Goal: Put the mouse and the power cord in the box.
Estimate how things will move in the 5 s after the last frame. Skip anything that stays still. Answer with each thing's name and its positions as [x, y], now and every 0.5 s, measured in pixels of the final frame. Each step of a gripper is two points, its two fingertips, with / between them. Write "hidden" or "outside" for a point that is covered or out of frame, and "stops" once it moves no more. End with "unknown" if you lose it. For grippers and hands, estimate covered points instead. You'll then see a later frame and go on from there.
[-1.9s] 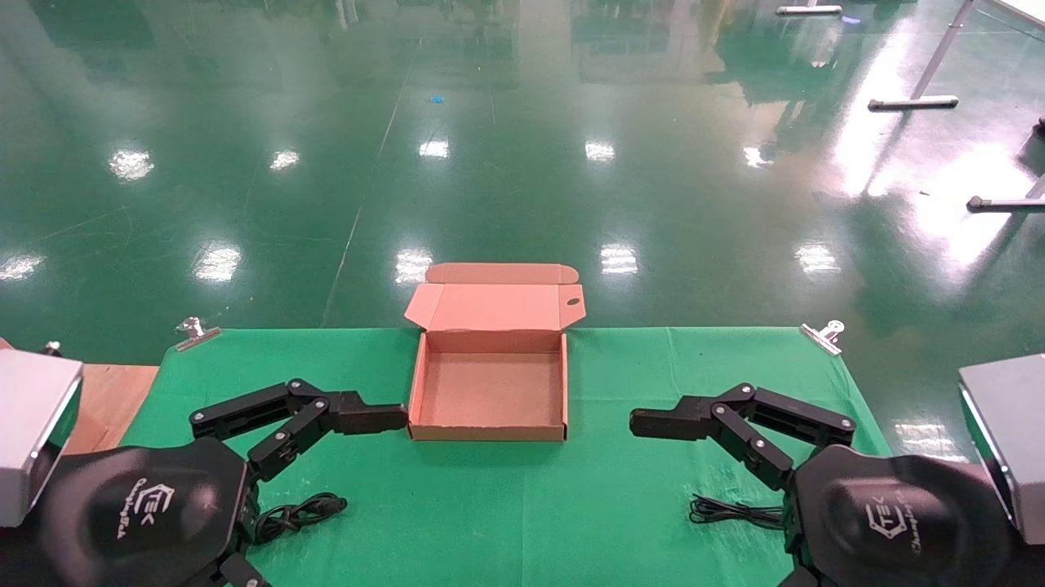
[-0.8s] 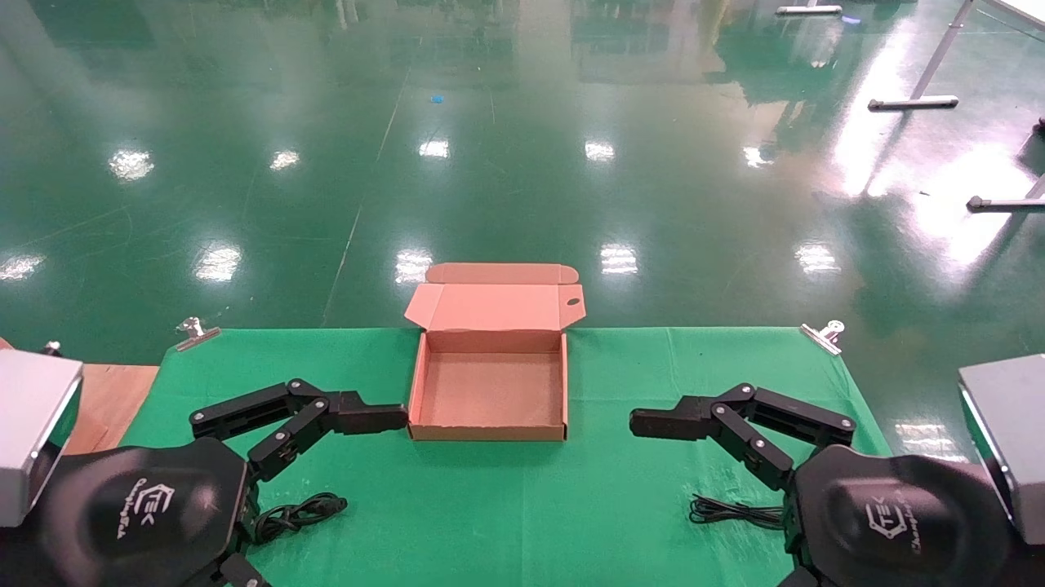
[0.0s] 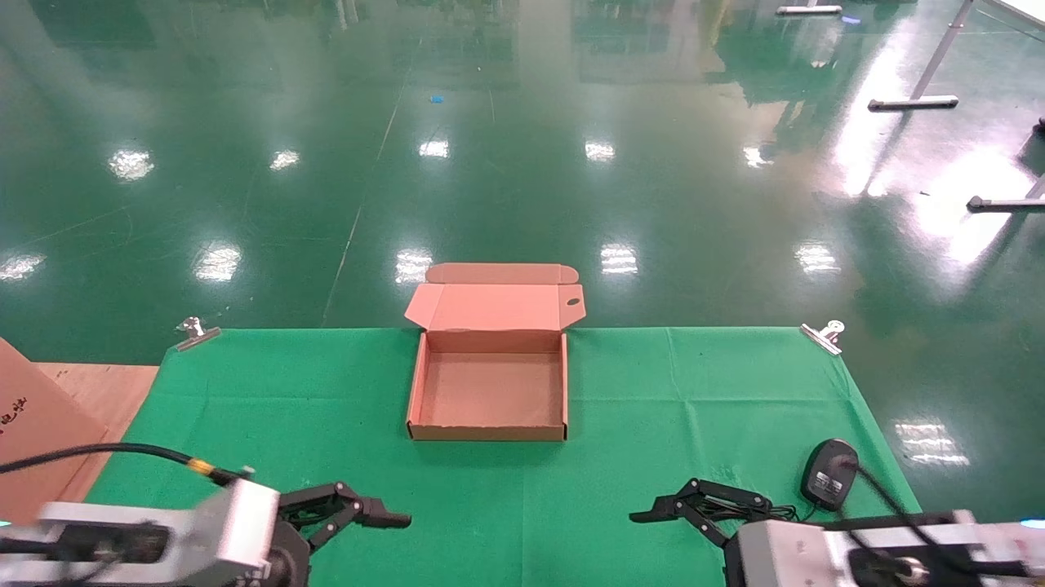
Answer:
black wired mouse: [826, 476] [826, 476] [826, 476] [826, 476] [826, 476] [826, 476] [826, 476] [823, 478] [735, 466] [625, 380] [590, 334]
bundled black power cord: [284, 520] [284, 520] [284, 520] [284, 520] [284, 520] [284, 520] [283, 522] [284, 526] [304, 441] [372, 319] [411, 263]
robot's left gripper: outside/[400, 525] outside/[344, 518] [281, 561]/[293, 493] [265, 562]/[278, 495] [266, 569]/[277, 505] [265, 558]/[271, 513] [266, 545]/[269, 525] [271, 534]/[273, 518] [294, 453]/[297, 439] [353, 326]/[355, 311] [393, 258]/[396, 244]
robot's right gripper: outside/[644, 540] [737, 581]/[713, 505] [760, 549]/[737, 482] [763, 526]/[747, 464] [761, 541]/[746, 482] [759, 532]/[749, 492] [757, 527]/[754, 513] [752, 509]/[751, 505] [712, 444]/[711, 440] [629, 325]/[628, 321] [590, 227]/[590, 223]

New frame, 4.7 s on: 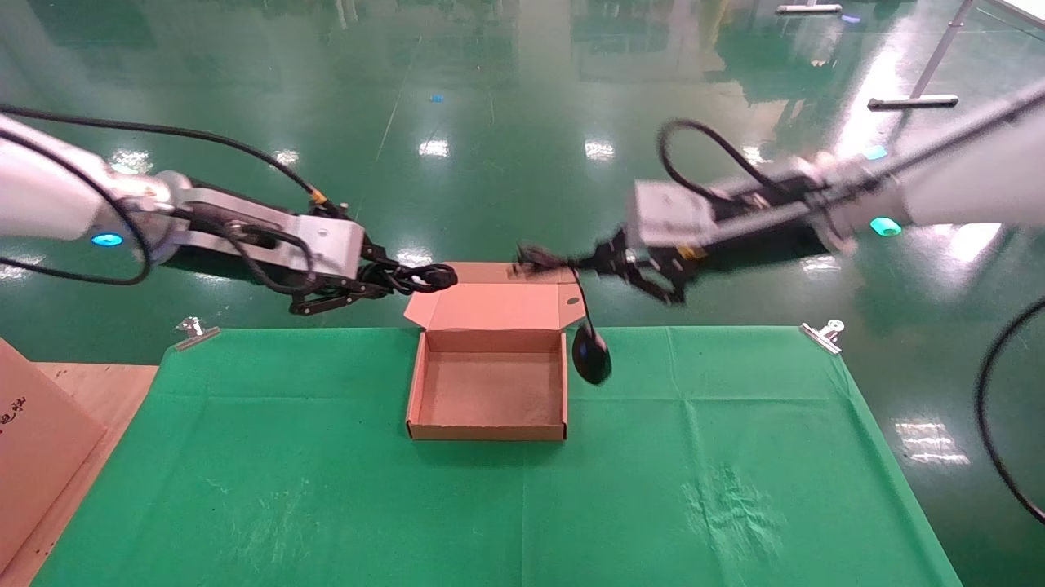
black wired mouse: [588, 347] [591, 328] [601, 313] [609, 338] [605, 388] [611, 399] [601, 401] [577, 372] [555, 345] [546, 355] [537, 366]
bundled black power cord: [397, 277] [418, 256] [458, 263] [497, 315] [498, 355] [501, 369] [503, 398] stops
robot's left gripper: [374, 294]/[376, 280] [399, 248]/[401, 234] [467, 268]/[468, 255] [494, 323]/[496, 312] [492, 361]/[495, 350] [495, 376]/[497, 365] [499, 380]/[502, 360] [475, 377]/[470, 337] [411, 350]/[392, 295] [372, 342]/[342, 285] [367, 341]/[335, 283]
robot's right gripper: [604, 281]/[603, 277] [592, 223]/[592, 219] [614, 244]/[614, 241] [618, 292]/[618, 288] [632, 305]/[631, 301] [635, 316]/[635, 312] [622, 329]/[622, 325] [584, 326]/[583, 323] [554, 292]/[554, 288] [519, 363]/[519, 359] [519, 364]/[518, 361]

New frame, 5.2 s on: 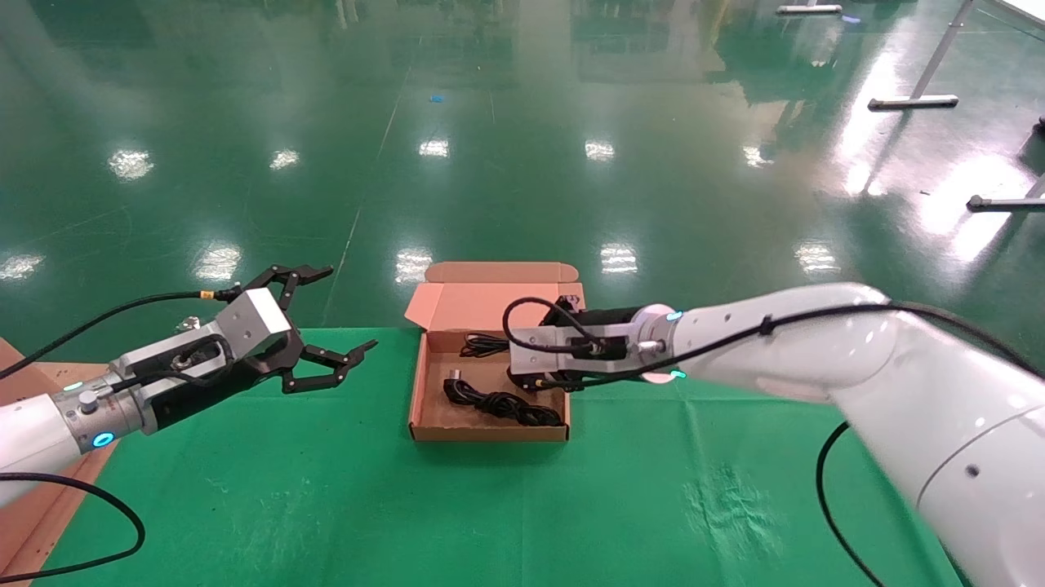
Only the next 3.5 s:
robot's left gripper: [367, 341]/[335, 283] [366, 341]/[334, 283] [367, 341]/[335, 283] [372, 338]/[339, 280] [390, 331]/[353, 268] [398, 348]/[364, 273] [398, 421]/[377, 321] [388, 576]/[390, 429]
robot's right gripper: [524, 354]/[524, 351] [519, 357]/[518, 353] [521, 362]/[520, 347] [522, 385]/[521, 345] [511, 430]/[525, 370] [518, 450]/[543, 379] [559, 488]/[582, 395] outside/[639, 461]

